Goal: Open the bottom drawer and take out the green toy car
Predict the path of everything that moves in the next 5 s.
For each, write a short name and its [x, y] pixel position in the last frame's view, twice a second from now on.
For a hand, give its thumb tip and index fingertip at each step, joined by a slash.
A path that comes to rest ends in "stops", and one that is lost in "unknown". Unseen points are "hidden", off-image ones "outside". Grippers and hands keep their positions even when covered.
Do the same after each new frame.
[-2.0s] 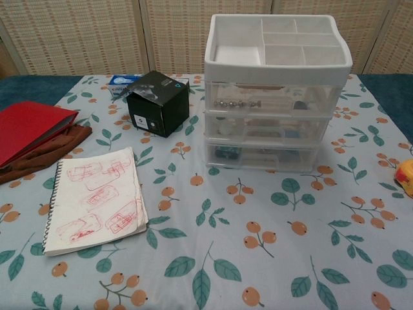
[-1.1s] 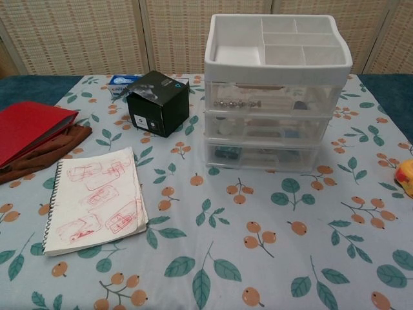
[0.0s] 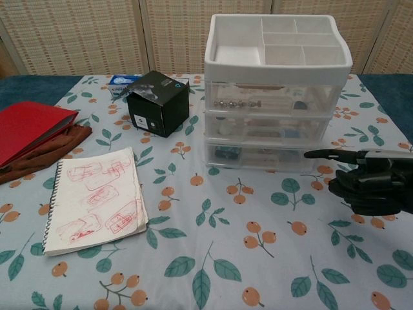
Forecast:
clear plastic drawer: [261, 150] [261, 150] [261, 150] [261, 150] [260, 149] [261, 151] [261, 155] [261, 157] [261, 157] [262, 159] [263, 171]
green toy car: [227, 152] [227, 152] [227, 152] [227, 152] [226, 151] [226, 153] [226, 157] [226, 159] [226, 159] [227, 162] [227, 176]
black and silver robot hand: [332, 185]/[305, 155] [281, 179]/[265, 159] [264, 183]/[252, 165] [252, 181]/[243, 163] [249, 181]/[239, 163] [251, 185]/[238, 168] [253, 192]/[239, 174] [260, 195]/[244, 173] [282, 175]/[261, 149] [292, 184]/[270, 158] [302, 204]/[274, 178]

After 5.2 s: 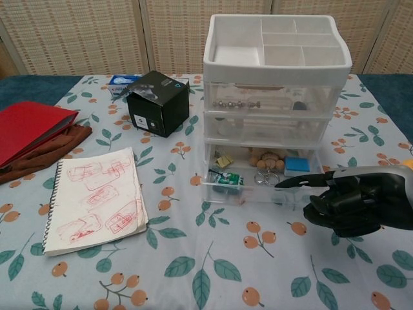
green toy car: [228, 182] [226, 189] [226, 189] [226, 189] [226, 189] [226, 189] [227, 189] [228, 189] [235, 190] stops
black and silver robot hand: [306, 212]/[275, 186] [311, 209]/[277, 181] [302, 184]/[255, 146] [286, 185]/[230, 158] [274, 173]/[224, 163] [266, 181]/[219, 176] [258, 186]/[215, 184] [256, 188]/[214, 187] [264, 185]/[227, 182] [257, 188]/[216, 185] [254, 189]/[213, 187]

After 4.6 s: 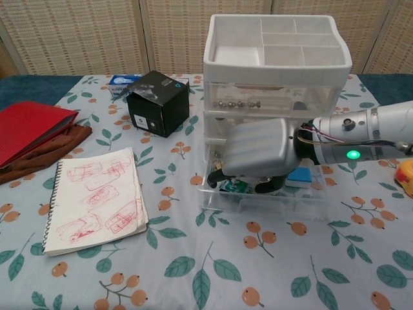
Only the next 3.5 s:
green toy car: [235, 189] [235, 189] [232, 188] [230, 174] [244, 186] [256, 216] [250, 231] [243, 234]
black and silver robot hand: [256, 189]/[212, 186] [254, 190]/[213, 187] [249, 189]/[212, 187] [247, 177]/[211, 171] [263, 190]/[222, 183] [275, 217]/[233, 212] [280, 220]/[219, 211] [331, 172]/[265, 142]

